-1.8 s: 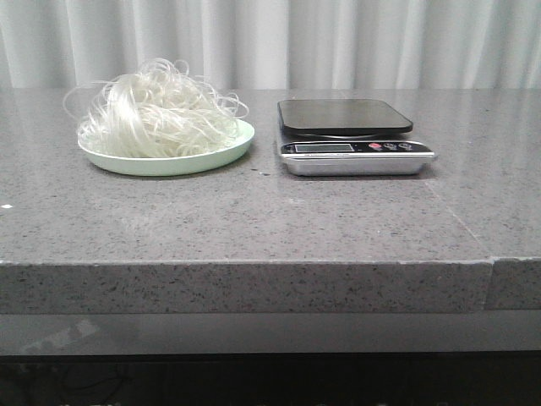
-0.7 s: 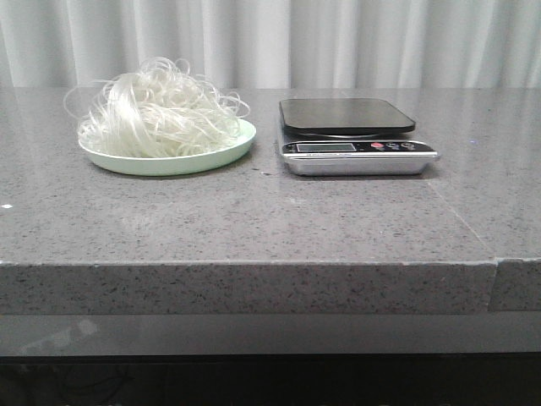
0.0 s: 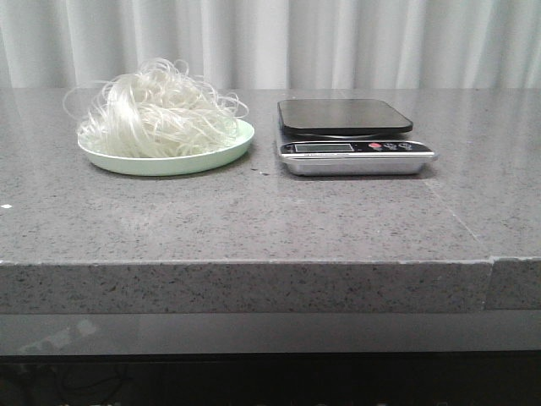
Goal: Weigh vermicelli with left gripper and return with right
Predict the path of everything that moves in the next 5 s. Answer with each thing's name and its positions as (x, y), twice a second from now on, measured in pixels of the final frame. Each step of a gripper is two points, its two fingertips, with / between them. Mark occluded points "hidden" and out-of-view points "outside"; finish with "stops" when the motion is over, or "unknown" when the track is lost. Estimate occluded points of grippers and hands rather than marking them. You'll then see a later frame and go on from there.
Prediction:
white vermicelli bundle: (159, 114) (159, 114) (159, 114) (159, 114) (159, 114) (162, 109) (168, 95) (175, 82) (228, 42) (323, 43) (352, 74)
left gripper: outside outside outside outside outside (78, 58)/(127, 61) (111, 49)/(149, 51) (144, 39)/(170, 41) outside (328, 10)/(348, 8) (314, 17)/(351, 16)

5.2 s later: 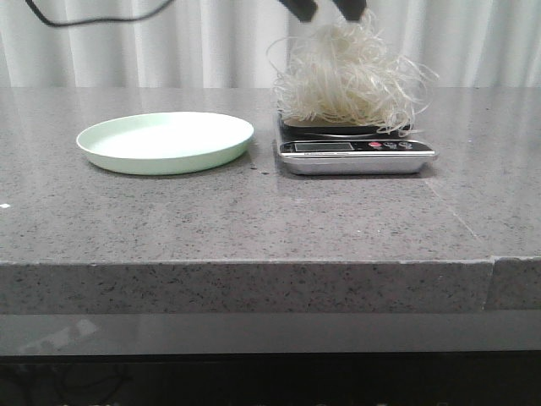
white vermicelli bundle: (351, 81) (351, 81) (351, 81) (351, 81) (351, 81) (351, 82) (350, 86) (339, 84) (280, 45) (194, 47) (169, 97)
right gripper: outside outside outside outside outside (345, 12)/(405, 17) (306, 47)/(357, 47) (322, 69)/(358, 69) outside (147, 3)/(172, 3) (149, 52)/(183, 48)

